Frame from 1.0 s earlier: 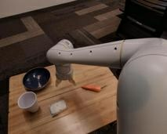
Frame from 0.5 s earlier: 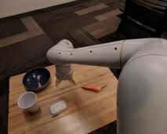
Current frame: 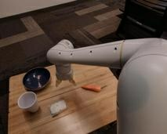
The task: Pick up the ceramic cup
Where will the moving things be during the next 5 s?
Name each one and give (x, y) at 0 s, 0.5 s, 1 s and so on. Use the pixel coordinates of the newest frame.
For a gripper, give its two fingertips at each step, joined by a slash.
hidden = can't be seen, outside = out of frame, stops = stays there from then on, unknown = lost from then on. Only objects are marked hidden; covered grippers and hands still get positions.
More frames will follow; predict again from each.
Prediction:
robot's right gripper: (57, 89)/(73, 87) (57, 89)/(73, 87) (57, 89)/(73, 87) (57, 89)/(73, 87) (57, 89)/(73, 87) (57, 89)/(73, 87) (57, 89)/(73, 87) (42, 90)/(59, 83) (22, 103)/(38, 89) (11, 111)/(26, 93) (14, 109)/(29, 93)

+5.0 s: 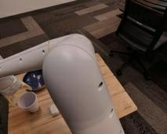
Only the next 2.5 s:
white ceramic cup: (28, 102) (28, 102) (28, 102) (28, 102) (29, 101) (29, 95)
robot's right gripper: (14, 109)/(29, 93) (15, 109)/(30, 94) (17, 109)/(32, 95) (18, 110)/(33, 96) (23, 105)/(30, 99) (25, 96)/(27, 95)

